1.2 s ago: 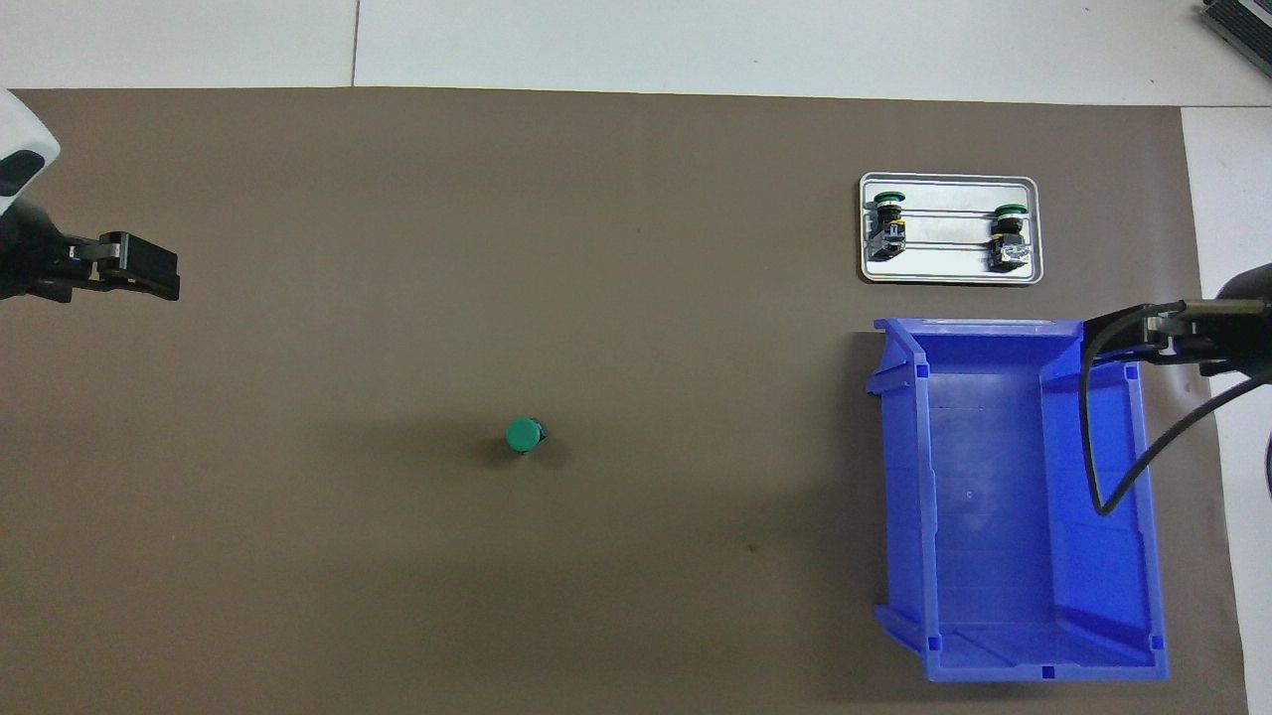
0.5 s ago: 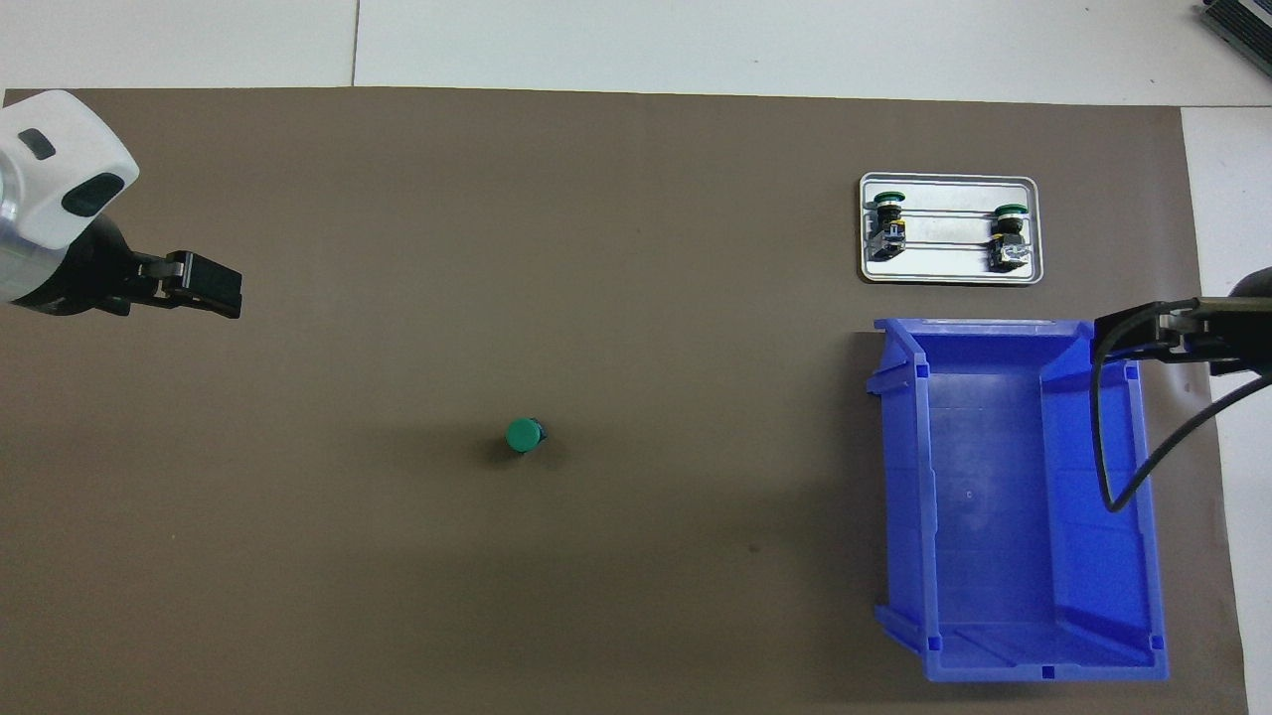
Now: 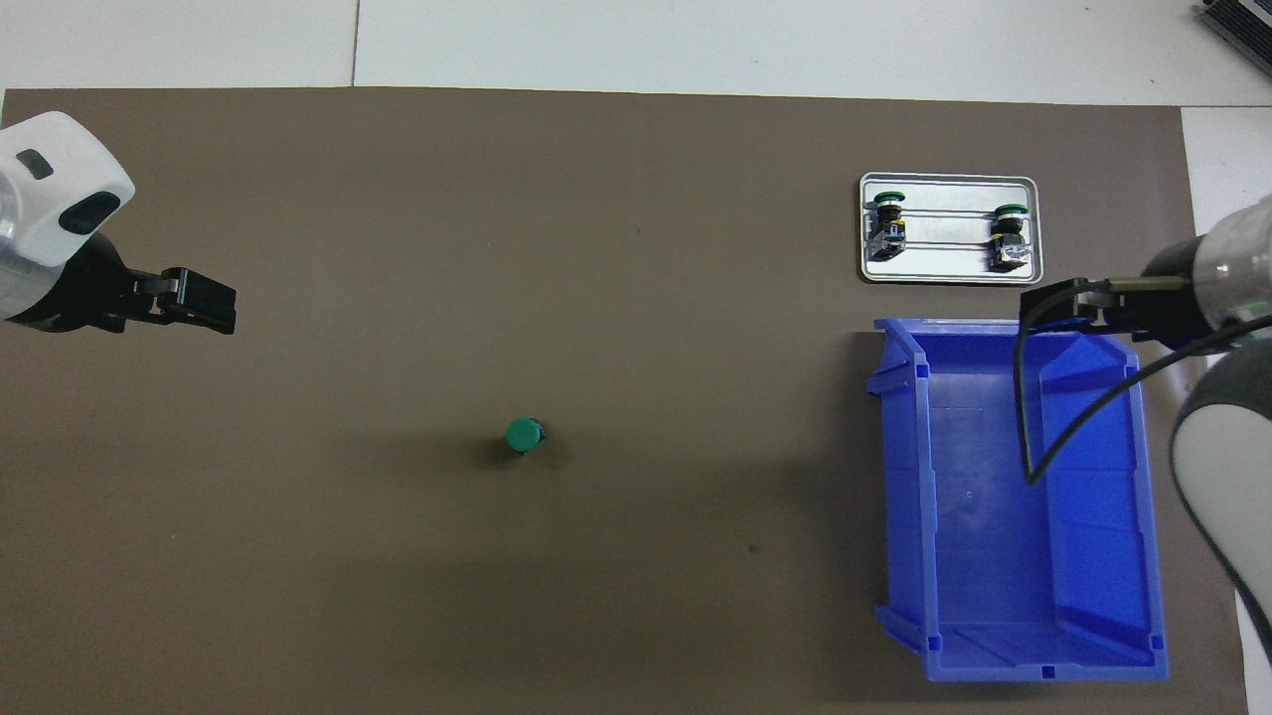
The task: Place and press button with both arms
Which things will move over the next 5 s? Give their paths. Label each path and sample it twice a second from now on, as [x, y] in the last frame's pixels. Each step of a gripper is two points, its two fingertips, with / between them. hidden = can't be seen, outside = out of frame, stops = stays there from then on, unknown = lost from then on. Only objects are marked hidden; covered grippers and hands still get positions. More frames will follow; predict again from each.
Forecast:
green push button: [525, 435] [525, 435] [525, 435] hidden hidden hidden hidden hidden [986, 296] [1012, 354] [1006, 375]
robot's left gripper: [217, 319]/[112, 319] [188, 318]/[83, 323] [147, 294]/[35, 299] [129, 269]/[12, 260] [155, 281]/[42, 271] [127, 281]/[12, 275] stops
robot's right gripper: [1031, 320]/[931, 311] [684, 364]/[602, 344] [572, 436]/[505, 398] [566, 437]/[503, 399] [557, 437]/[504, 403] [552, 435]/[514, 412] [555, 418]/[531, 404] [663, 353]/[634, 340] [945, 275]/[909, 272] [1028, 332]/[998, 332] [987, 386]/[959, 386]

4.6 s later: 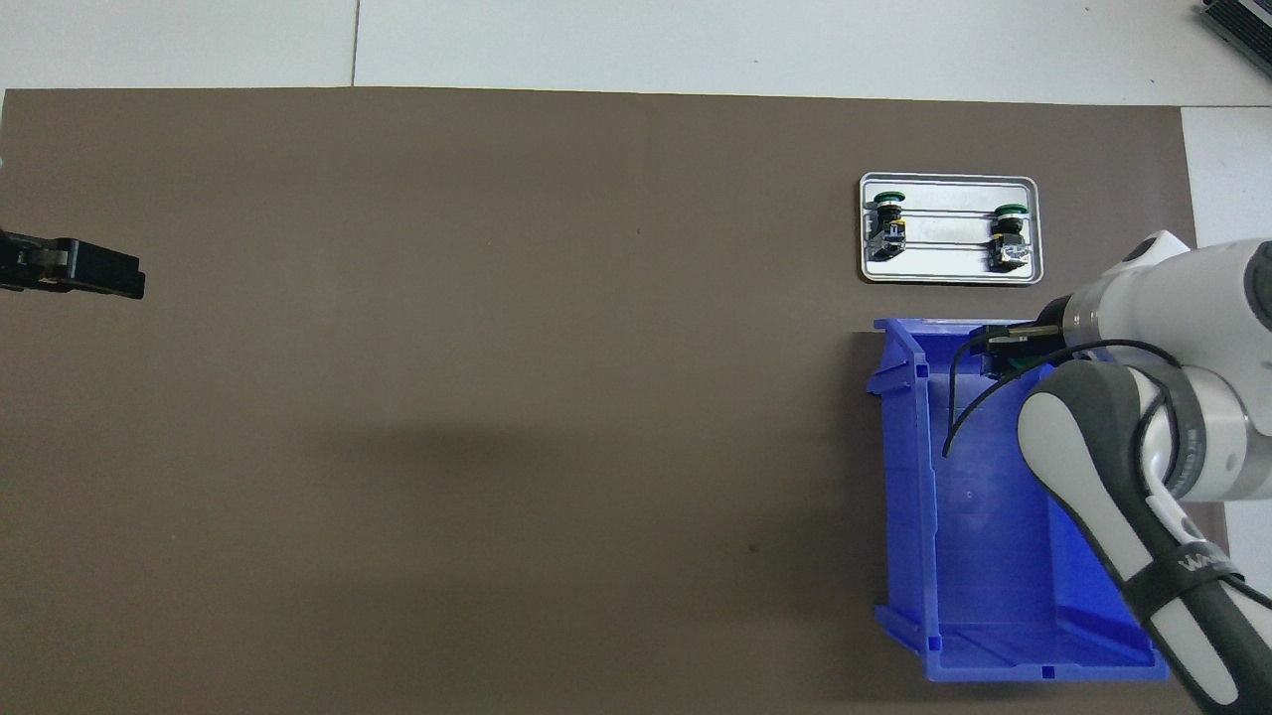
green push button: [1018, 365] [1003, 377] [989, 389] [975, 401] stops
robot's right gripper: [1016, 346]/[986, 346] [988, 388]/[960, 389] [999, 389]/[954, 389] [1059, 343]/[981, 341] [1176, 311]/[1076, 303] [1238, 331]/[1130, 315] [1233, 332]/[1125, 317] stops

